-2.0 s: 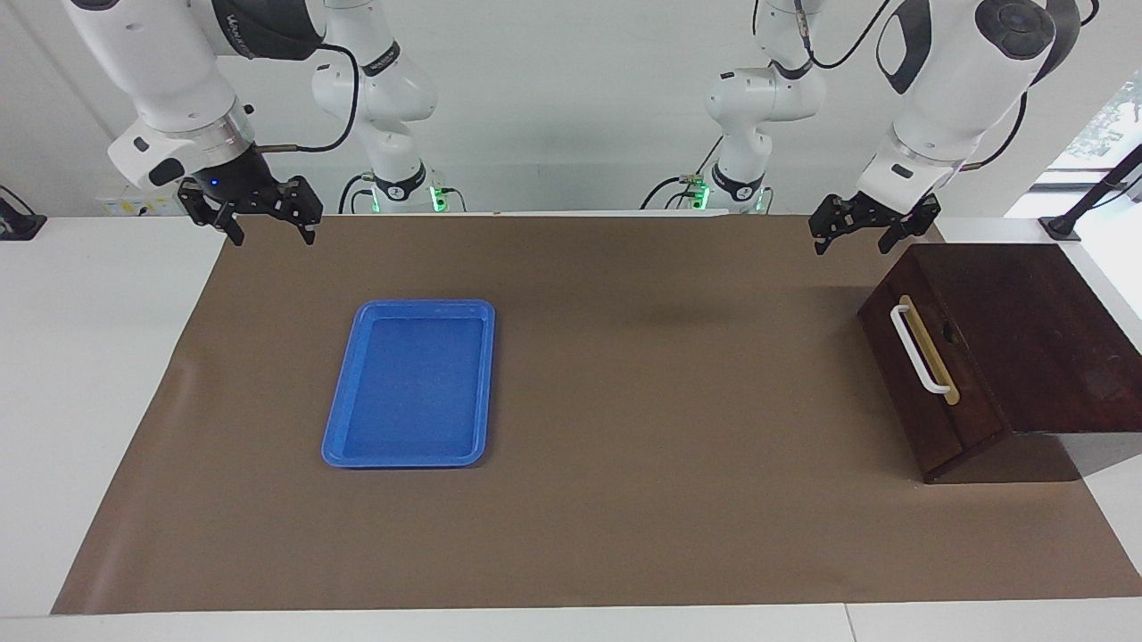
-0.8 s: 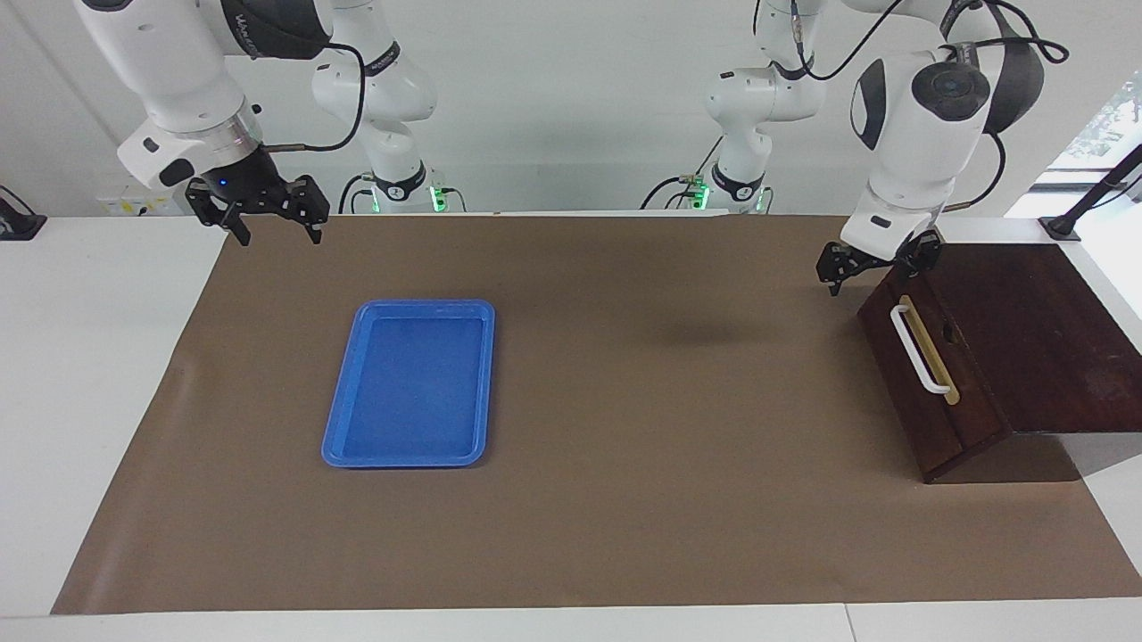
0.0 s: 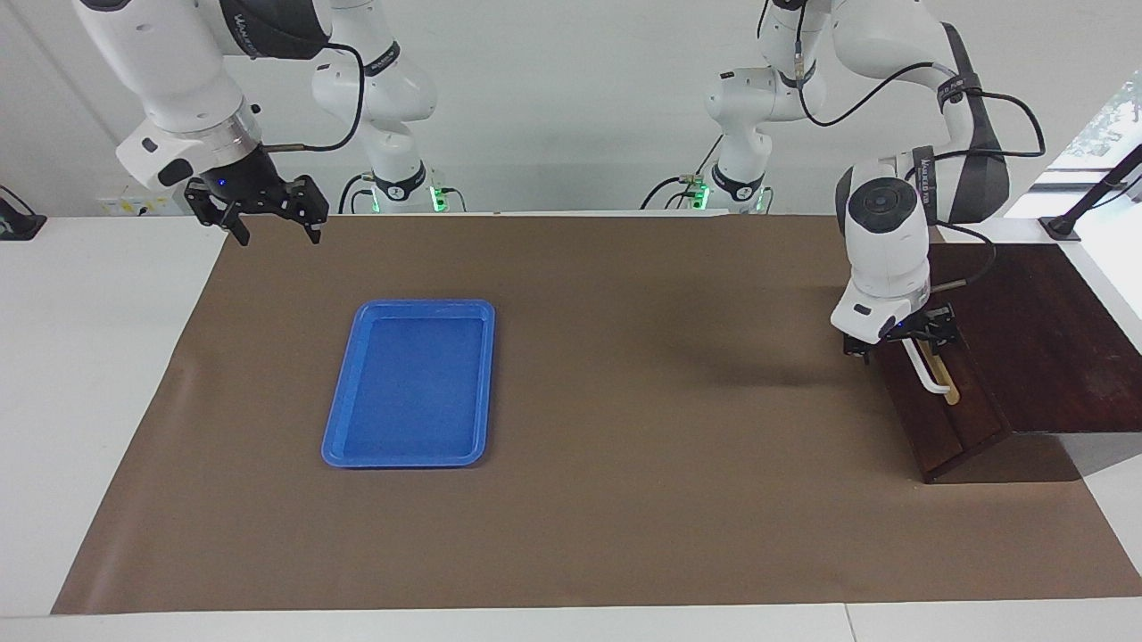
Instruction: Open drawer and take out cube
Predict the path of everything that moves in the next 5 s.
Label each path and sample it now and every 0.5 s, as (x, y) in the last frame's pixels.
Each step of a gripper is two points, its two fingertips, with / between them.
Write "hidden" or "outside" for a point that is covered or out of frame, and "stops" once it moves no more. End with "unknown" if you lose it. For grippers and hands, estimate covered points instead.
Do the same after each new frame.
wooden drawer with white handle: (999, 355) (999, 355) (999, 355) (993, 355) (973, 355) (954, 355) (941, 355) (915, 355) stops
yellow cube: hidden hidden hidden hidden (942, 332) (926, 332) (914, 332) (887, 332) stops
robot's left gripper: (870, 360)/(932, 350) (871, 375)/(930, 365) (868, 381)/(927, 371) (862, 383)/(920, 374) (841, 383)/(899, 374) (822, 381)/(878, 373) (808, 379)/(865, 373) (781, 378)/(837, 372) (777, 373)/(833, 367) (792, 347)/(853, 341) (867, 340)/(911, 314)

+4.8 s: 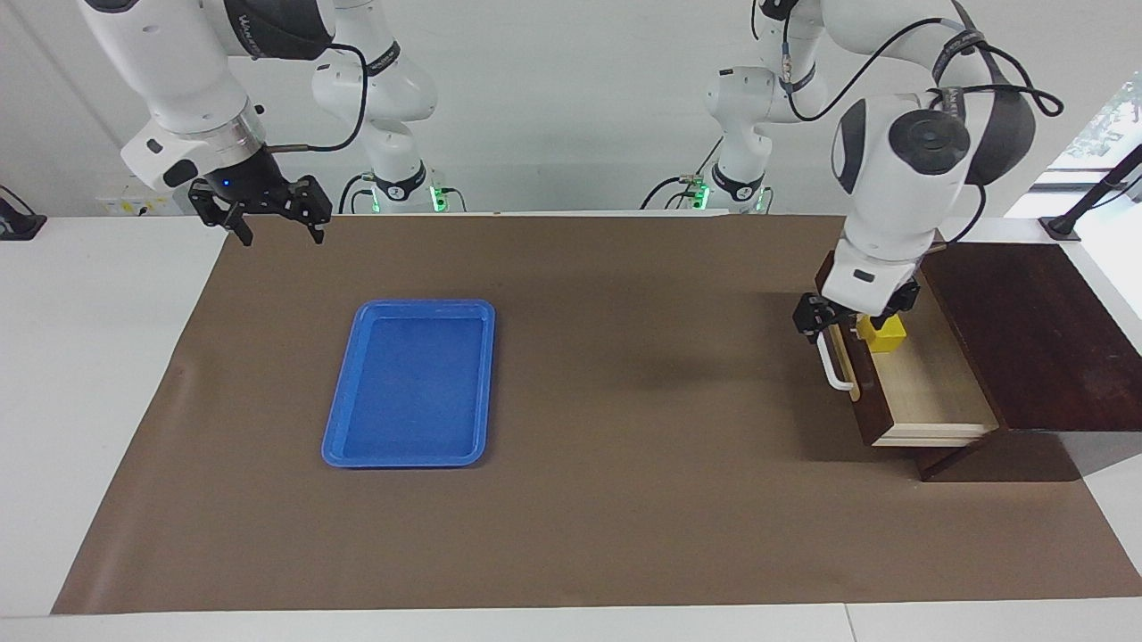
yellow cube: (882, 332) (882, 332) (882, 332) (882, 332) (882, 332) (881, 331) (881, 328) (895, 313) (807, 317) (745, 327) (732, 331)
robot's left gripper: (814, 338)/(873, 325) (926, 341)/(945, 301) (926, 343)/(909, 296) (914, 353)/(895, 307) (909, 349)/(890, 304) (903, 345)/(886, 308) (894, 343)/(883, 318) (920, 323)/(908, 295) (824, 330)/(813, 302) (760, 341)/(748, 314) (752, 344)/(740, 316)
robot's right gripper: (251, 241)/(317, 239) (251, 241)/(317, 239) (252, 241)/(318, 240) (256, 241)/(321, 240) (301, 243)/(356, 252) (403, 244)/(438, 268) (521, 261)/(540, 297) (586, 272)/(599, 312) (625, 288)/(634, 332) (671, 306)/(680, 351) (690, 310)/(701, 356)

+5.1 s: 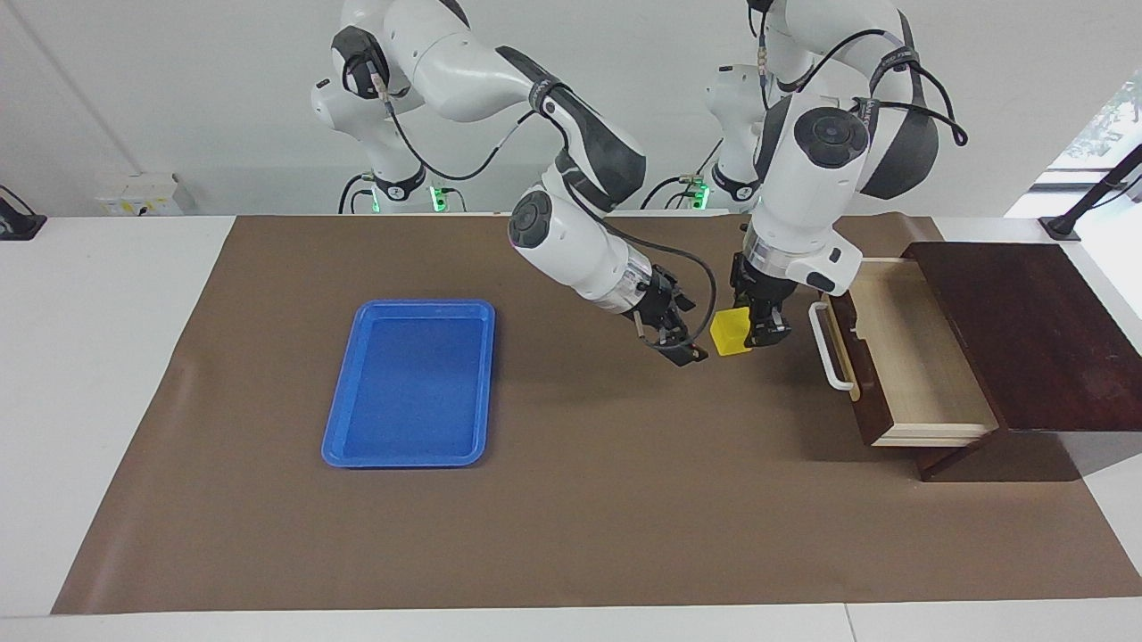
yellow cube: (732, 332) (728, 330) (717, 326) (713, 323) (710, 322) (710, 323) (710, 323) (710, 323) (698, 338) (636, 371) (512, 408)
robot's left gripper: (752, 344)/(740, 317) (747, 343)/(735, 316) (737, 341)/(725, 314) (730, 339)/(718, 312) (727, 339)/(716, 312) (727, 339)/(716, 312) (727, 339)/(716, 312) (727, 340)/(716, 312) (733, 346)/(713, 300) (732, 347)/(714, 301) (781, 357)/(766, 310)
robot's right gripper: (690, 311)/(702, 357) (696, 311)/(710, 356) (699, 309)/(714, 355) (703, 305)/(718, 350) (706, 320)/(715, 346) (706, 320)/(715, 347) (705, 320)/(715, 347) (705, 320)/(714, 347) (703, 322)/(712, 349) (641, 368)/(644, 399) (494, 403)/(492, 437)

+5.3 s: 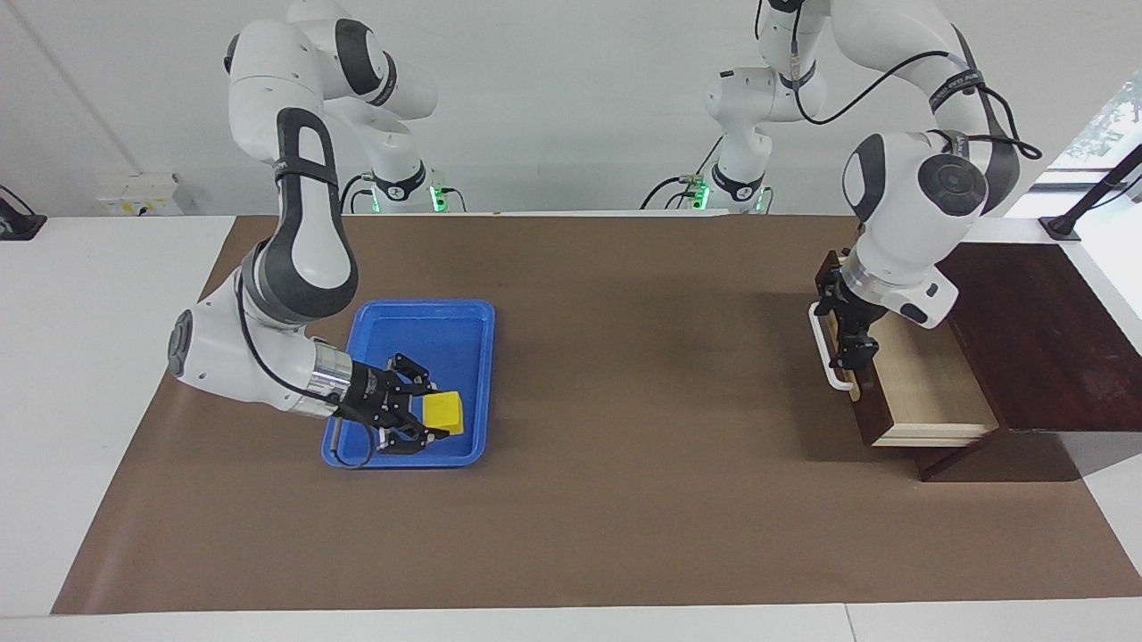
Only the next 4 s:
wooden drawer with white handle: (910, 355) (939, 351) (994, 351) stops
robot's left gripper: (835, 364)/(820, 317) (885, 363)/(873, 316) (943, 354)/(929, 308) (942, 354)/(929, 309) (929, 341)/(928, 298) (875, 326)/(916, 302) (854, 314)/(902, 298) (837, 281)/(890, 274) (838, 267)/(892, 260)
robot's right gripper: (447, 403)/(446, 435) (447, 397)/(447, 427) (446, 399)/(444, 427) (452, 399)/(450, 426) (453, 394)/(451, 425) (452, 379)/(452, 426) (390, 324)/(412, 361) (292, 267)/(354, 269) (256, 203)/(324, 198)

